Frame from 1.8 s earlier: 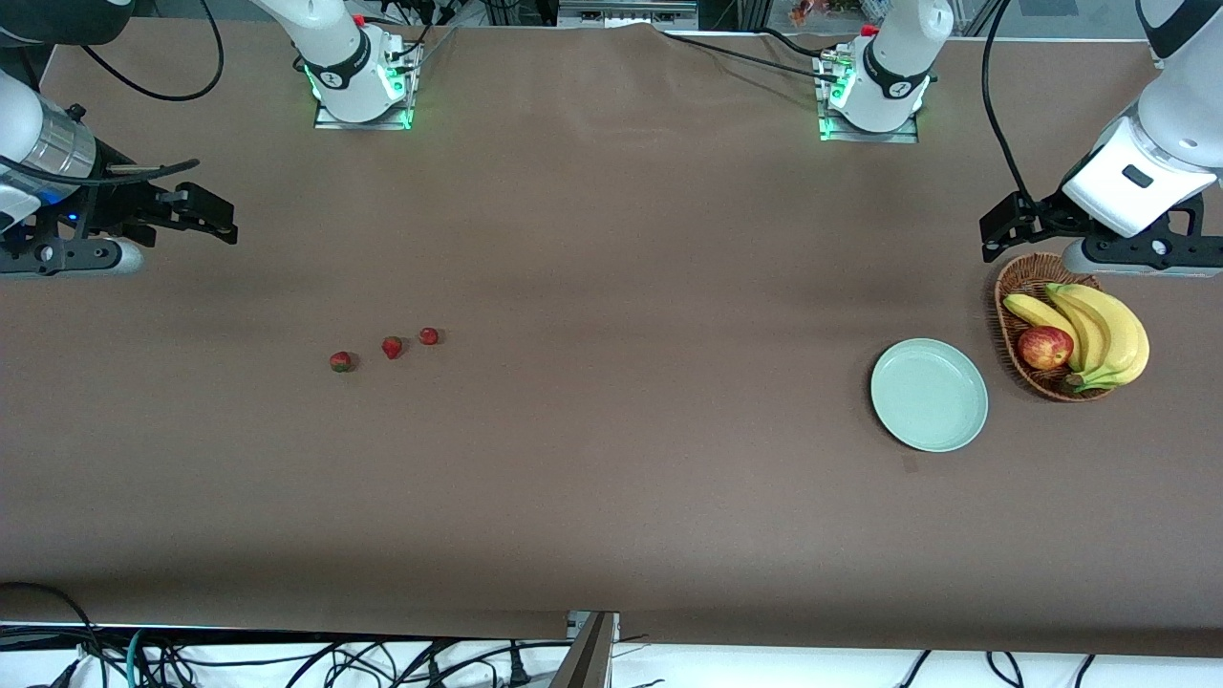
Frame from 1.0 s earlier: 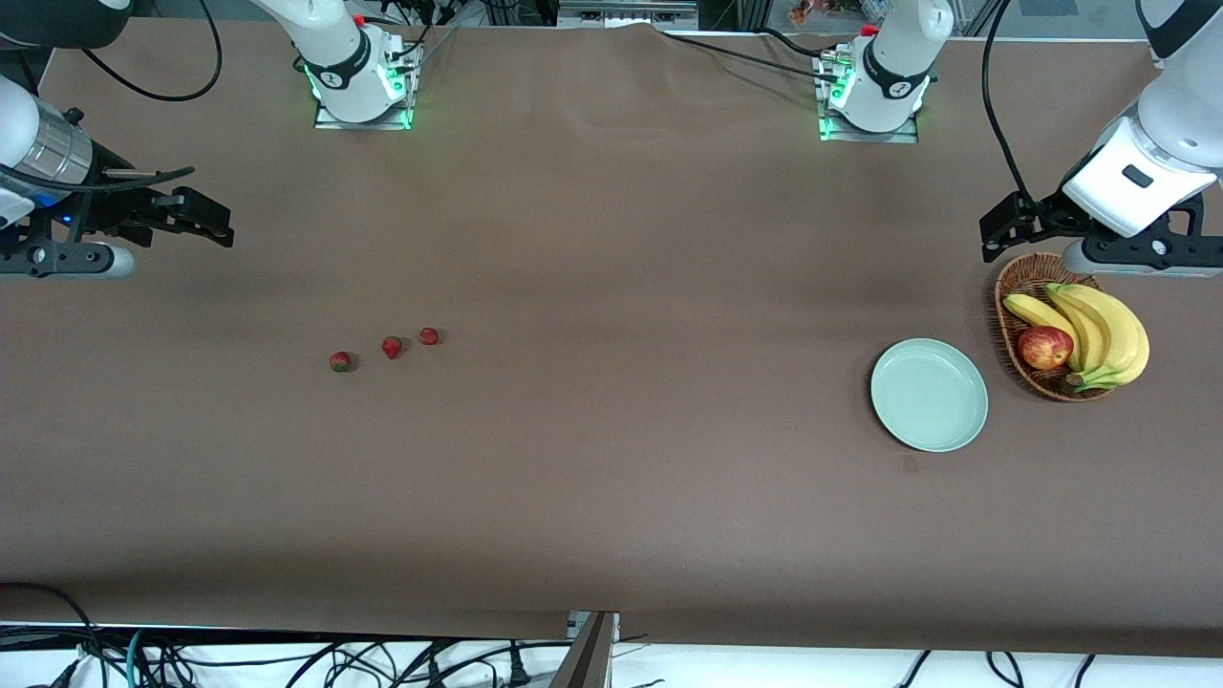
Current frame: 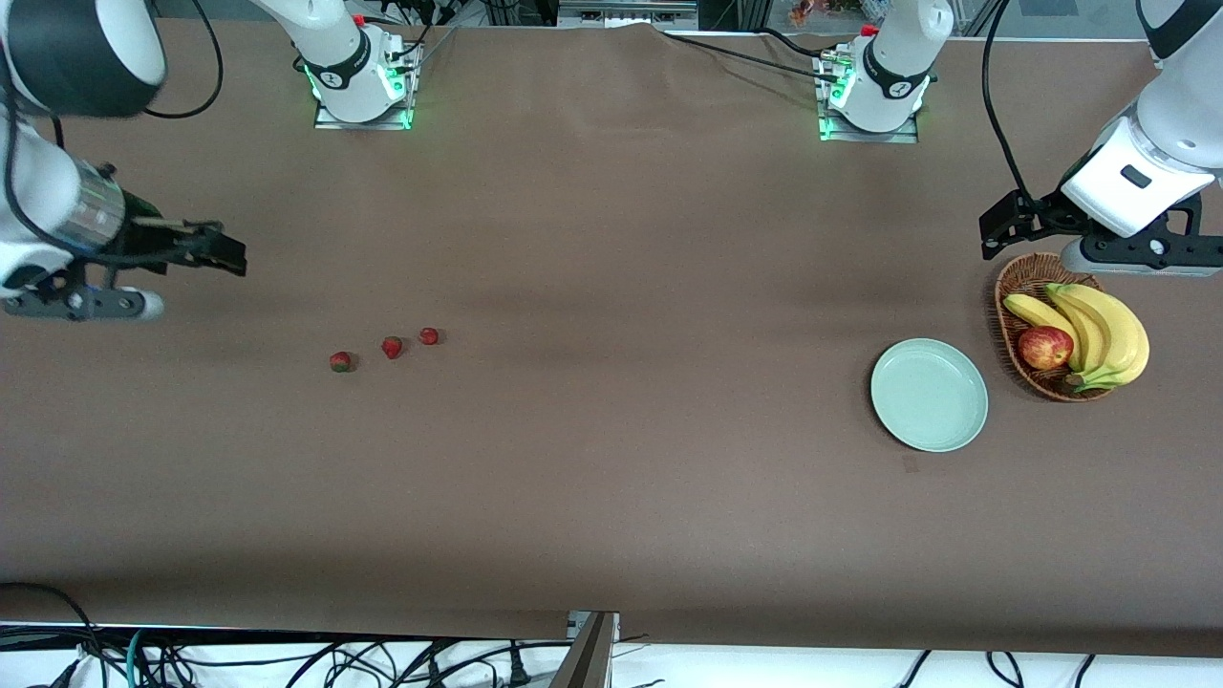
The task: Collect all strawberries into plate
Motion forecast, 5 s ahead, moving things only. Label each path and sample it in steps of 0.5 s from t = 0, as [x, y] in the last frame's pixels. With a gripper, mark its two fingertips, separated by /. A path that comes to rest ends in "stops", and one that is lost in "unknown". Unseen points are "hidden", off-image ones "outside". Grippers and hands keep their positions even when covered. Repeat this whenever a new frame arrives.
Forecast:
red strawberry with dark green cap: [342, 361] [342, 361] [342, 361] [342, 361] hidden hidden hidden hidden hidden hidden [701, 369]
robot's left gripper: [986, 253]/[1064, 256] [986, 252]/[1064, 255] [986, 252]/[1064, 255] [986, 252]/[1064, 255] [984, 251]/[1063, 255] [981, 257]/[1059, 260] [981, 261]/[1058, 264] [1002, 264]/[1079, 264] [1020, 266]/[1095, 264] [1018, 278]/[1094, 276] [891, 351]/[952, 356]
robot's right gripper: [171, 269]/[242, 271] [265, 358]/[322, 355] [300, 357]/[349, 353] [315, 362]/[353, 360] [324, 368]/[341, 367] [330, 377]/[348, 376] [482, 366]/[498, 371] [655, 368]/[668, 376] [703, 345]/[729, 361] [637, 369]/[680, 392] [461, 394]/[513, 401]

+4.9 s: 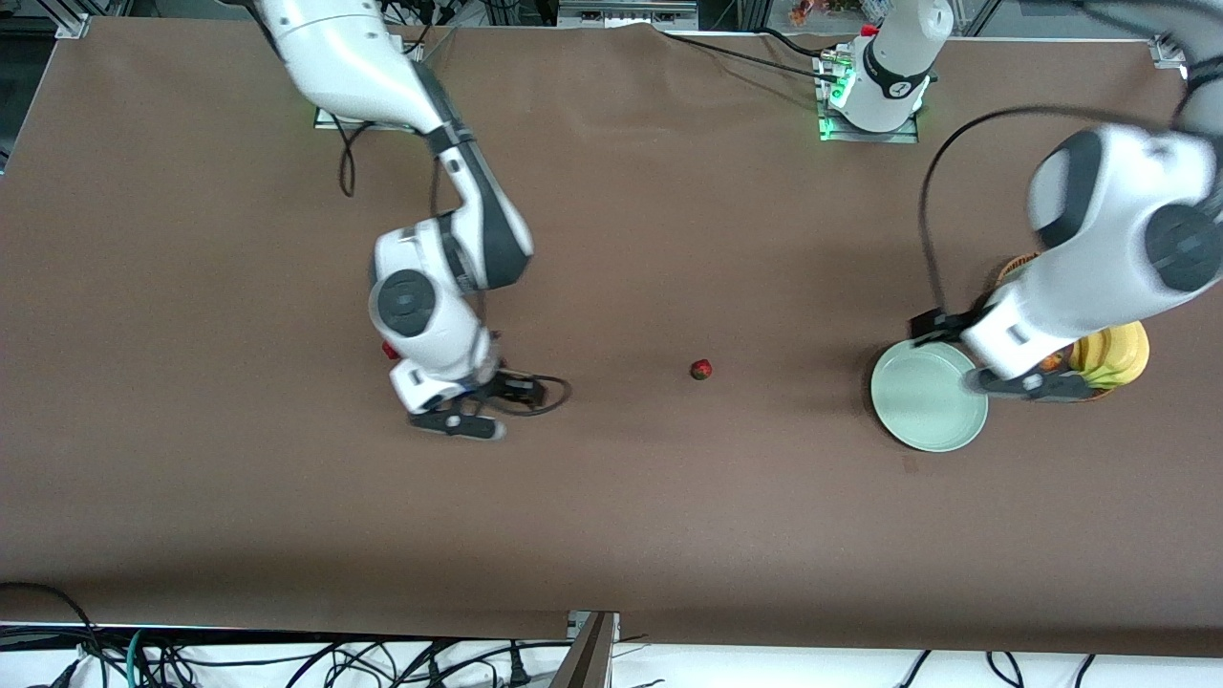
red strawberry with dark green cap: [701, 369] hidden hidden hidden hidden hidden hidden hidden [933, 390] hidden [929, 394]
red strawberry: hidden hidden [428, 336] hidden hidden hidden hidden hidden [778, 354] stops
robot's left gripper: [917, 340]/[981, 344] [769, 376]/[823, 370] [679, 381]/[727, 374] [674, 372]/[716, 368] [699, 378]/[717, 377] [819, 385]/[840, 388] [922, 391]/[942, 397] [911, 386]/[948, 401] [925, 381]/[980, 401] [843, 356]/[899, 355] [766, 360]/[816, 352]
robot's right gripper: [484, 396]/[536, 405] [403, 345]/[452, 349] [406, 329]/[448, 333] [414, 336]/[441, 339] [428, 345]/[444, 347] [471, 348]/[487, 352] [602, 351]/[616, 358] [697, 328]/[714, 337] [642, 347]/[683, 365] [481, 379]/[534, 389] [359, 369]/[412, 374]

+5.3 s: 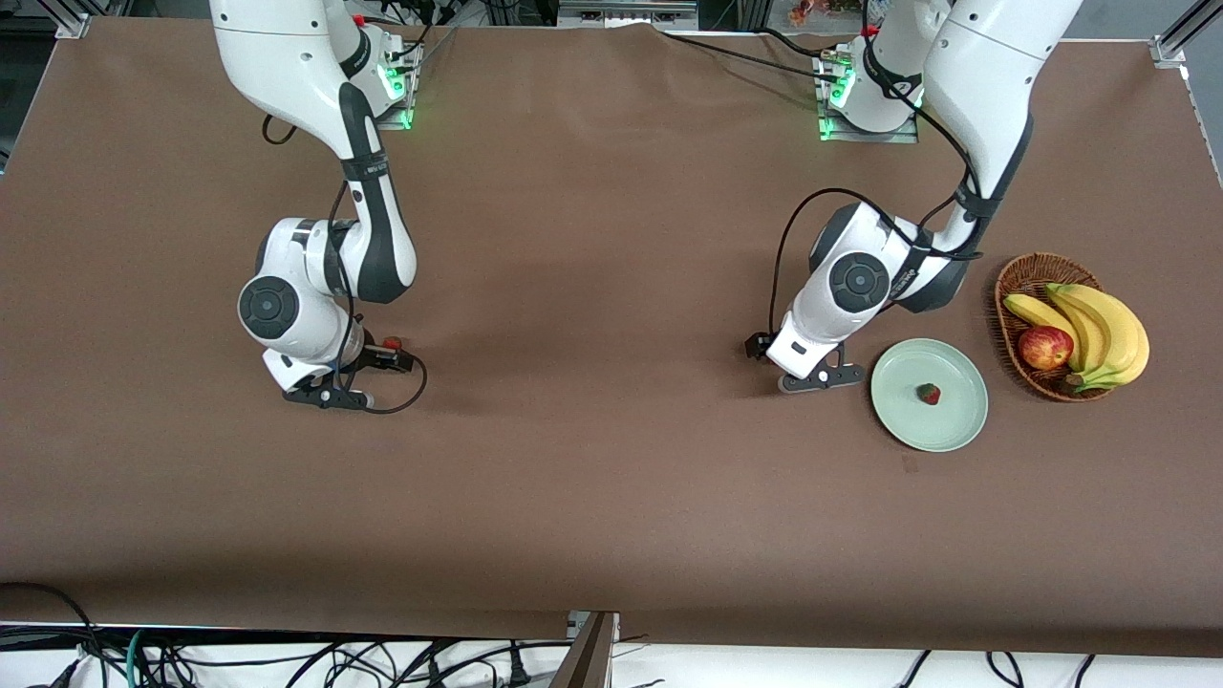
red strawberry: [392, 346] hidden hidden hidden hidden hidden [709, 371] [698, 389] [692, 409] [694, 407] hidden
robot's left gripper: [756, 354]/[805, 347] [758, 357]/[804, 353] [769, 359]/[788, 358] [834, 368]/[854, 367] [920, 367]/[947, 371] [903, 364]/[960, 373] [885, 366]/[941, 375] [833, 373]/[882, 374] [734, 400]/[779, 388] [710, 418]/[760, 408] [658, 397]/[707, 394]
robot's right gripper: [354, 360]/[402, 367] [373, 350]/[409, 355] [384, 346]/[403, 349] [402, 354]/[418, 357] [527, 358]/[542, 363] [638, 361]/[650, 370] [687, 345]/[707, 362] [589, 356]/[631, 384] [443, 364]/[496, 385] [326, 297]/[387, 313] [205, 279]/[273, 280]

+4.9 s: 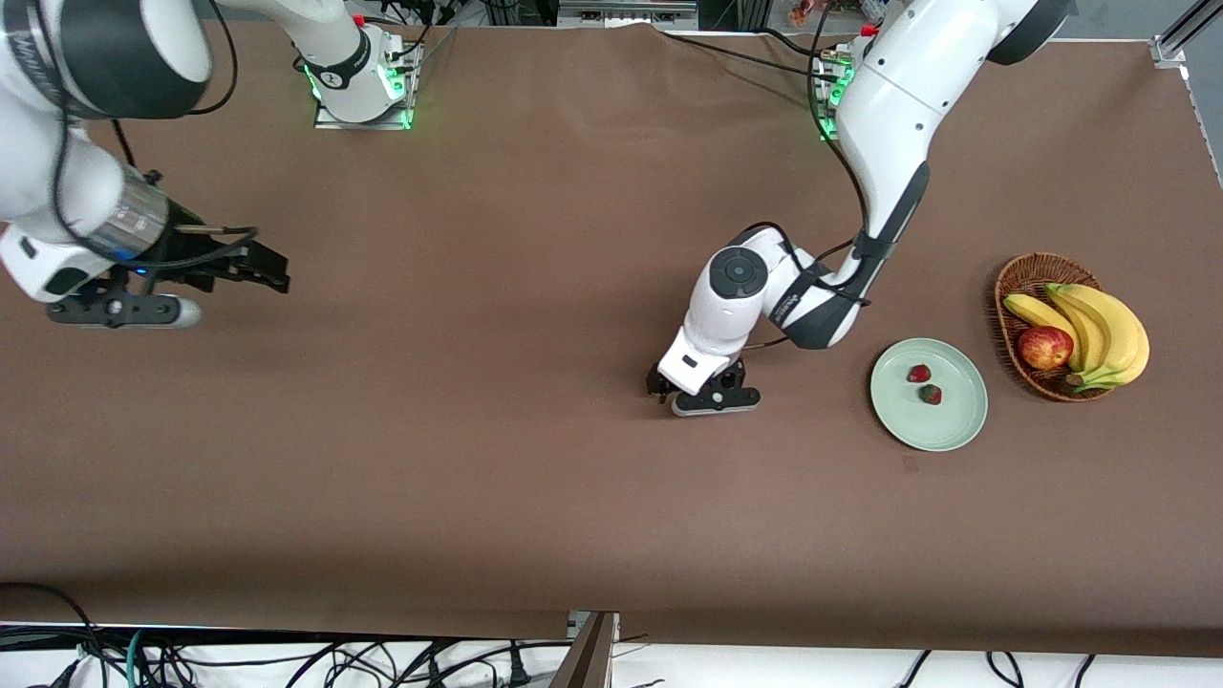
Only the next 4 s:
robot's left gripper: [661, 398]/[711, 394] [676, 411]/[715, 410] [678, 410]/[715, 410] [697, 421]/[714, 422] [798, 426]/[818, 430] [922, 405]/[946, 418] [908, 366]/[963, 396] [973, 310]/[1043, 328] [1028, 300]/[1107, 314]
robot's right gripper: [215, 284]/[283, 285] [176, 254]/[245, 255] [165, 238]/[238, 240] [162, 239]/[235, 241] [165, 246]/[239, 248] [161, 257]/[235, 259] [161, 257]/[235, 259] [159, 259]/[234, 260] [142, 270]/[219, 272]

